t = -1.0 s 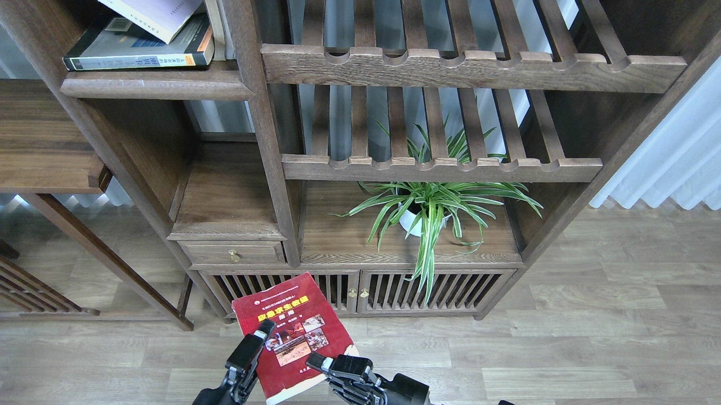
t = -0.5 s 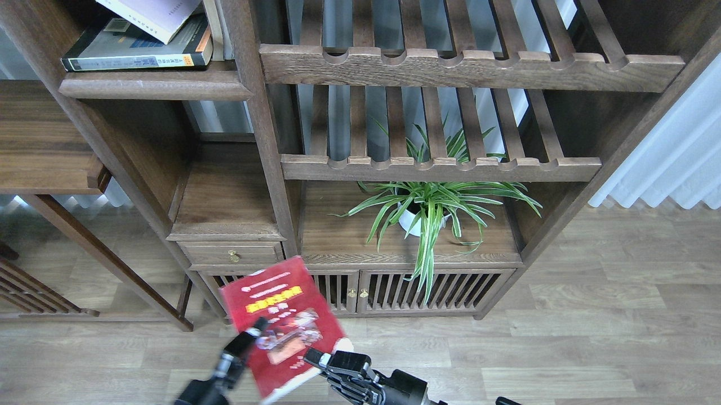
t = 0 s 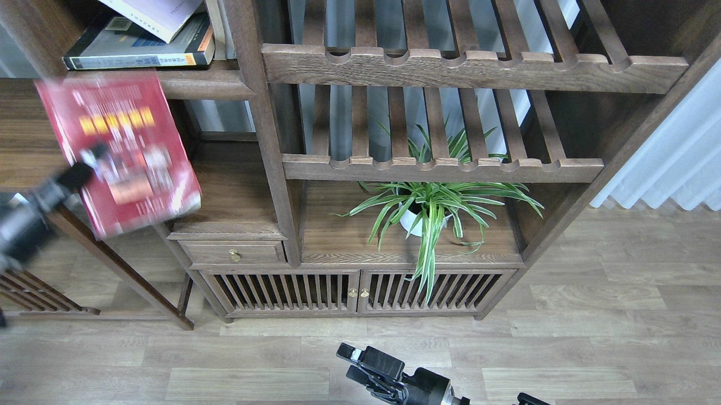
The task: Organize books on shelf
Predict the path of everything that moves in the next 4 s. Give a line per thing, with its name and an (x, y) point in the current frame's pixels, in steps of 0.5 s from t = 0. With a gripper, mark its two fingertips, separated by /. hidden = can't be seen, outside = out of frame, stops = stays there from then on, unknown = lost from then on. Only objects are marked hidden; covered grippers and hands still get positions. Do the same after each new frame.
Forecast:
red book: (121, 155) (39, 0) hidden hidden hidden hidden (157, 2) (186, 12) (187, 13)
robot's left gripper: (103, 115)/(103, 115) outside outside outside outside outside outside outside outside/(146, 18)
robot's right gripper: (356, 340)/(332, 386) (355, 341)/(332, 386) (357, 341)/(333, 387) (355, 340)/(331, 386) (353, 340)/(329, 386) (351, 341)/(327, 387) (352, 344)/(327, 390) (358, 338)/(333, 382) (355, 316)/(327, 358)

